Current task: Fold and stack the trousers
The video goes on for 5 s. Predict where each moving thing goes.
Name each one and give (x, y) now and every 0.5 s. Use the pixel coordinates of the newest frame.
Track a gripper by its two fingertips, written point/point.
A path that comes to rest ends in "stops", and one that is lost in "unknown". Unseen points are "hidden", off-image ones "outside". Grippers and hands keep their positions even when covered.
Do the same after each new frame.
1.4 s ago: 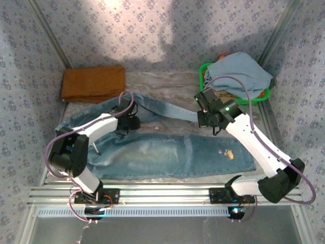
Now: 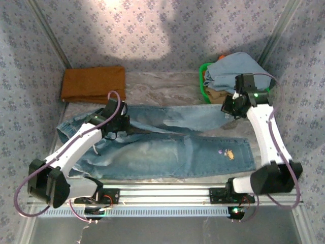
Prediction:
robot's left gripper: (124, 124)/(124, 124) (118, 125)/(132, 122) (130, 114)/(140, 111) (134, 114)/(143, 109) (131, 111)/(143, 106) (65, 135)/(74, 120) (69, 139)/(77, 127) (71, 120)/(72, 119) (71, 99)/(72, 98) (71, 102)/(80, 93) (102, 138)/(109, 130)
robot's right gripper: (228, 110)/(228, 110) (232, 94)/(242, 98) (228, 125)/(228, 126) (237, 128)/(237, 128) (242, 132)/(242, 133) (214, 121)/(214, 121) (209, 119)/(213, 122) (207, 121)/(210, 123) (205, 123)/(208, 124) (198, 123)/(203, 125) (190, 118)/(190, 118)

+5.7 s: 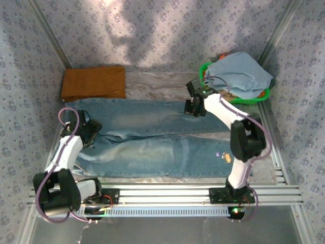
robot's left gripper: (91, 137)/(98, 126) (106, 127)/(114, 118) (106, 127)/(113, 118) (107, 137)/(116, 128) (106, 139)/(112, 129) (92, 141)/(97, 129) (70, 141)/(75, 127) (70, 151)/(73, 136) (85, 145)/(90, 131) (79, 150)/(84, 136) (66, 168)/(67, 154)
robot's right gripper: (191, 113)/(192, 113) (209, 121)/(209, 121) (212, 125)/(213, 125) (208, 141)/(208, 141) (213, 141)/(214, 141) (215, 137)/(215, 137) (208, 125)/(211, 126) (202, 124)/(207, 126) (173, 117)/(176, 117) (174, 116)/(177, 116) (166, 114)/(170, 114)

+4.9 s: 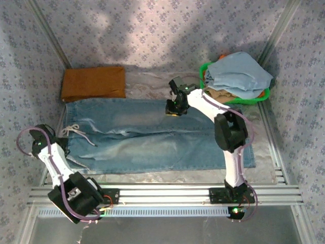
blue denim jeans: (155, 136) (155, 136) (155, 136) (155, 137) (155, 136) (155, 135) (154, 130) (152, 125) (150, 131) (144, 131) (142, 132)
robot's left gripper: (62, 160)/(63, 145) (72, 173)/(72, 161) (75, 174)/(75, 169) (74, 165)/(74, 164) (74, 160)/(74, 159) (73, 157)/(73, 157) (68, 145)/(68, 144) (58, 129)/(58, 128) (49, 124)/(49, 124) (50, 113)/(50, 113) (53, 116)/(53, 116)
robot's right gripper: (168, 114)/(172, 114) (171, 126)/(175, 126) (182, 128)/(187, 129) (219, 137)/(228, 147) (225, 161)/(231, 171) (226, 166)/(227, 168) (226, 148)/(226, 148) (237, 136)/(237, 136) (241, 144)/(242, 144) (232, 123)/(233, 124) (228, 112)/(228, 112)

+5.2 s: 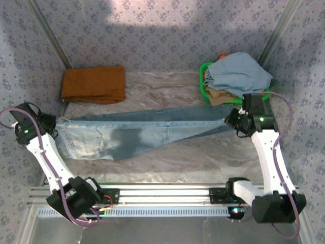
blue denim jeans: (142, 132) (143, 132) (139, 131) (137, 130) (137, 130) (137, 130) (137, 130) (143, 132) (150, 135) stops
robot's left gripper: (50, 123)/(50, 123) (57, 123)/(57, 122) (63, 118)/(63, 118) (64, 116)/(71, 101) (101, 137)/(109, 126) (104, 142)/(112, 131) (103, 139)/(114, 129) (104, 140)/(115, 129) (109, 139)/(120, 130) (117, 149)/(130, 145) (121, 162)/(131, 161)
robot's right gripper: (231, 120)/(232, 121) (226, 116)/(227, 117) (213, 102)/(217, 103) (213, 104)/(221, 107) (220, 122)/(220, 122) (234, 136)/(234, 137) (230, 124)/(237, 132) (235, 128)/(235, 128) (254, 142)/(254, 143) (227, 127)/(234, 132) (202, 137)/(209, 140)

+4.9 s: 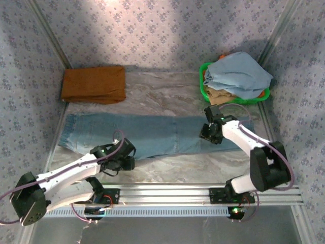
robot's left gripper: (122, 165)/(131, 164) (121, 159)/(127, 158) (122, 155)/(123, 155) (122, 160)/(129, 160) (122, 145)/(127, 143) (108, 141)/(108, 141) (100, 135)/(101, 134) (105, 127)/(112, 120) (108, 127)/(115, 120) stops
robot's right gripper: (203, 136)/(211, 139) (203, 136)/(210, 139) (206, 136)/(212, 139) (210, 135)/(217, 139) (205, 131)/(205, 131) (206, 135)/(206, 135) (221, 131)/(223, 132) (251, 133)/(259, 143) (249, 136)/(252, 141) (246, 137)/(253, 147) (247, 140)/(252, 148)

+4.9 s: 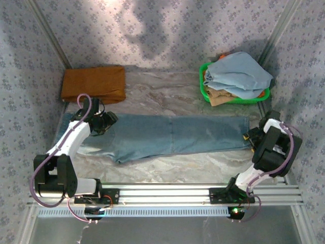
blue denim jeans: (150, 136) (147, 136) (137, 135) (130, 132) (127, 134) (125, 136) (125, 136) (125, 136) (125, 137) (136, 139) (147, 144)
robot's left gripper: (108, 127)/(116, 120) (108, 127)/(115, 120) (108, 125)/(115, 119) (105, 125)/(112, 118) (104, 126)/(111, 119) (103, 127)/(110, 120) (103, 131)/(110, 122) (119, 127)/(126, 121) (132, 130)/(134, 129) (143, 133)/(145, 132) (147, 133)/(153, 131)
robot's right gripper: (246, 139)/(252, 148) (247, 135)/(248, 136) (222, 107)/(222, 107) (184, 98)/(185, 98) (151, 115)/(152, 115) (137, 127)/(138, 127) (126, 137)/(135, 137) (167, 109)/(175, 111) (184, 126)/(184, 126) (195, 125)/(195, 125) (209, 117)/(209, 117)

